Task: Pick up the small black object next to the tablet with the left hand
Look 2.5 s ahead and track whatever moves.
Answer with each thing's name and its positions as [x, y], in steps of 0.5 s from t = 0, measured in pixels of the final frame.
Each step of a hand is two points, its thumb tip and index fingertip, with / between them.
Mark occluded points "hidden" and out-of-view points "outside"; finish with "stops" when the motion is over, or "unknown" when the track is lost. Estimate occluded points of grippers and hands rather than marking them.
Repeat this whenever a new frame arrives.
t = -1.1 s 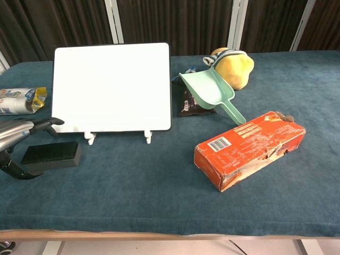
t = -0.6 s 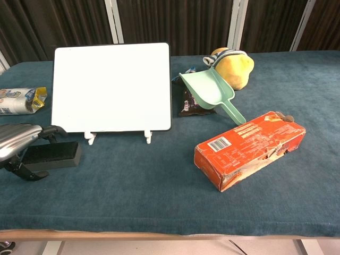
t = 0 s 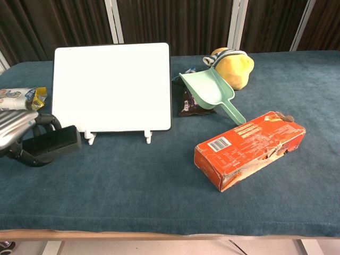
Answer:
black rectangular eraser: [51, 145] [62, 90] [79, 78] [84, 82] stops
left robot hand: [51, 161]/[60, 130] [66, 106]/[64, 76] [85, 93]/[82, 63] [92, 95]/[89, 55] [101, 93]/[89, 47] [101, 90]/[86, 42]

